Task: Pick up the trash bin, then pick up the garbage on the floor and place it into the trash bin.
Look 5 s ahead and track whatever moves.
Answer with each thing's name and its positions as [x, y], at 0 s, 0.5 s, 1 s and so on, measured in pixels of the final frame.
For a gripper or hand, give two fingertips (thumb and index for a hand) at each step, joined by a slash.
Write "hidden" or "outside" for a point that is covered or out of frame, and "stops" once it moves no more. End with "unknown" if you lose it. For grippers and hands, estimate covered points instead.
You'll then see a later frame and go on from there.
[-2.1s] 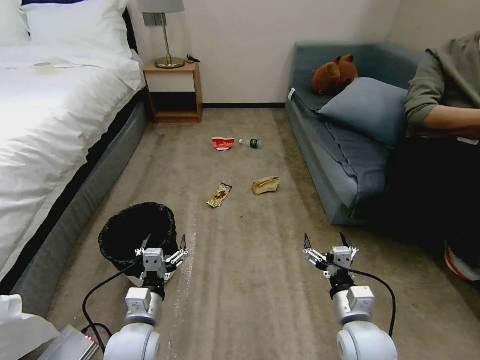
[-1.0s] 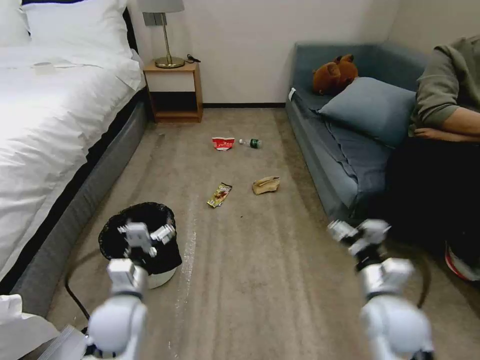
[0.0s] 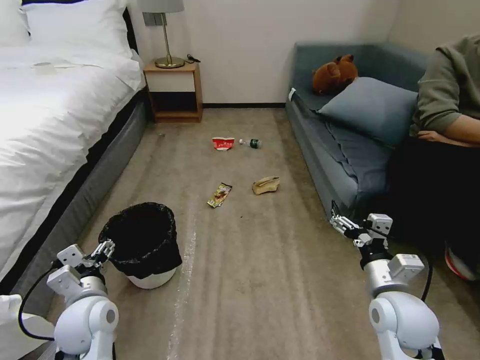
trash bin with black liner: [141, 245] [141, 245] [141, 245] [141, 245] [144, 244] [146, 242] [147, 233] [133, 237] [136, 235] [140, 236] [143, 239]
robot's left gripper: [72, 257]/[107, 237] [84, 254]/[109, 230] [95, 262]/[119, 239] [110, 261]/[127, 243] [118, 259]/[123, 253] [120, 259]/[121, 258] [119, 252]/[120, 252] [91, 250]/[92, 249] [96, 247]/[97, 247] [102, 249]/[103, 248] [105, 252]/[106, 251]
robot's right gripper: [370, 205]/[334, 202] [368, 202]/[332, 200] [363, 202]/[328, 200] [358, 203]/[323, 203] [356, 205]/[321, 204] [355, 205]/[320, 204] [369, 203]/[333, 201] [352, 203]/[317, 204] [343, 206]/[309, 208] [330, 212]/[298, 217] [330, 214]/[299, 219]

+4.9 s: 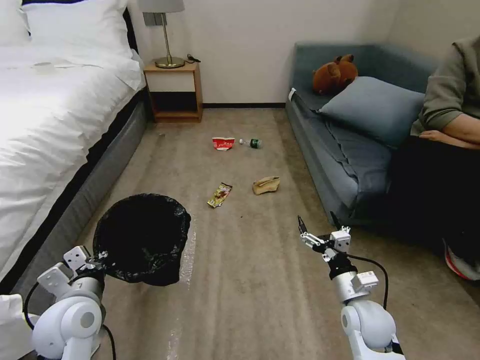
crumpled brown paper bag: [266, 185] [266, 188] [268, 196] [270, 204] [271, 213] [272, 221] [274, 230] [275, 241] [276, 253] [278, 264] [279, 276]
gold snack wrapper: [220, 195] [219, 199] [219, 208] [220, 215] [218, 225] [217, 234] [217, 244] [215, 255] [214, 269] [213, 282] [211, 295]
seated person's hand: [427, 130]/[419, 135] [431, 133]/[422, 138] [442, 142]/[433, 146] [453, 151]/[445, 155] [470, 160]/[462, 164] outside outside outside outside outside outside

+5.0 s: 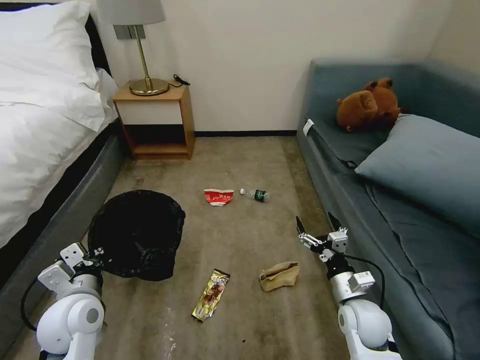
trash bin with black liner: [137, 235] [137, 237] [135, 238] [134, 239] [139, 244] [146, 245] [148, 244] [147, 241] stops
crumpled brown paper bag: [279, 276] [281, 287] [282, 296] [283, 298] [283, 298] [283, 298] [283, 298] [284, 300] [283, 305] [283, 300] [282, 294]
gold snack wrapper: [211, 295] [210, 307] [209, 317] stops
robot's left gripper: [98, 247]/[99, 247] [100, 249]/[101, 249] [98, 251]/[99, 251] [95, 253]/[95, 252] [100, 255]/[101, 254] [112, 257]/[112, 256] stops
robot's right gripper: [328, 215]/[297, 220] [329, 215]/[298, 219] [331, 214]/[300, 218] [325, 205]/[295, 218] [307, 228]/[296, 254] [312, 252]/[312, 281] [290, 268]/[294, 295] [289, 272]/[293, 299] [293, 285]/[296, 310] [292, 292]/[292, 301] [287, 295]/[287, 295]

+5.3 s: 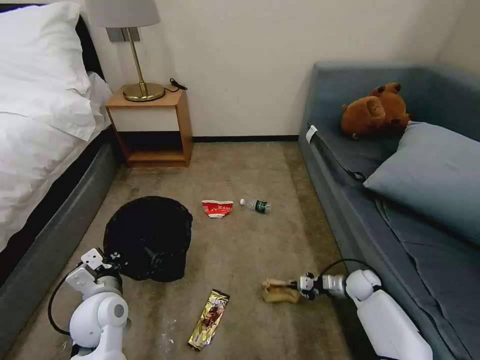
trash bin with black liner: [149, 238] [151, 238] [154, 238] [155, 235] [167, 229] [177, 224] [179, 225] [180, 225] [176, 225] [167, 218] [163, 211]
crumpled brown paper bag: [282, 291] [269, 237] [256, 182] [214, 173] [179, 189] [162, 209] [174, 228] [182, 242] [180, 242] [171, 236] [169, 229]
robot's left gripper: [114, 253]/[114, 252] [118, 252]/[119, 252] [121, 251]/[121, 250] [122, 248]/[122, 248] [135, 240]/[136, 240] [145, 236]/[145, 235] [148, 235]/[149, 235] [148, 236]/[149, 236] [146, 237]/[147, 236] [133, 231]/[134, 230] [125, 227]/[125, 226]
robot's right gripper: [288, 287]/[288, 287] [287, 227]/[287, 227] [265, 184]/[265, 184] [226, 180]/[226, 180] [189, 194]/[189, 194] [175, 211]/[175, 211] [179, 212]/[169, 225] [188, 207]/[168, 234] [195, 179]/[171, 204] [232, 169]/[207, 188] [245, 205]/[224, 222]

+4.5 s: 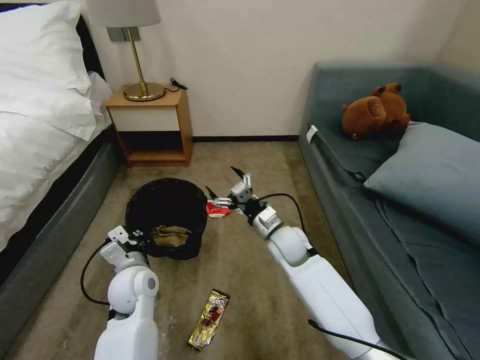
trash bin with black liner: [167, 218] [163, 211] [162, 209] [164, 213] [166, 218] [164, 217] [163, 217] stops
gold snack wrapper: [209, 319] [209, 319] [209, 319] [209, 319] [209, 319] [209, 319] [209, 320] [209, 320] [213, 312] [213, 309] [212, 308]
robot's left gripper: [133, 231]/[134, 230] [125, 227]/[125, 226] [126, 223]/[127, 223] [131, 227]/[132, 227] [132, 231]/[132, 231] [130, 230]/[131, 230] [130, 231]/[131, 231] [127, 232]/[128, 232] stops
robot's right gripper: [232, 169]/[207, 188] [245, 205]/[224, 222] [223, 260]/[210, 284] [221, 281]/[214, 309] [223, 285]/[219, 313] [221, 289]/[218, 318] [216, 295]/[213, 323] [216, 297]/[214, 324] [217, 304]/[215, 315] [218, 309]/[218, 309] [216, 299]/[216, 299]

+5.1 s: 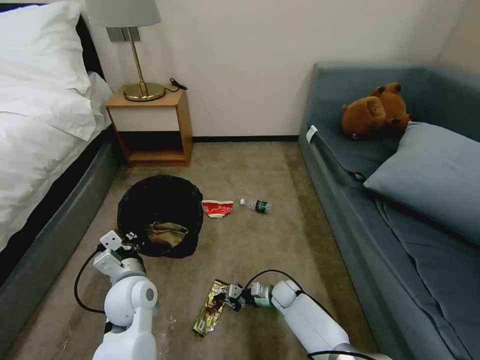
robot's right gripper: [216, 298]/[216, 298] [216, 291]/[214, 303] [223, 280]/[222, 308] [231, 276]/[228, 304] [229, 276]/[226, 303] [230, 277]/[227, 304] [224, 278]/[221, 305] [220, 285]/[218, 304] [222, 284]/[221, 299] [224, 278]/[214, 303] [218, 289]/[206, 312]

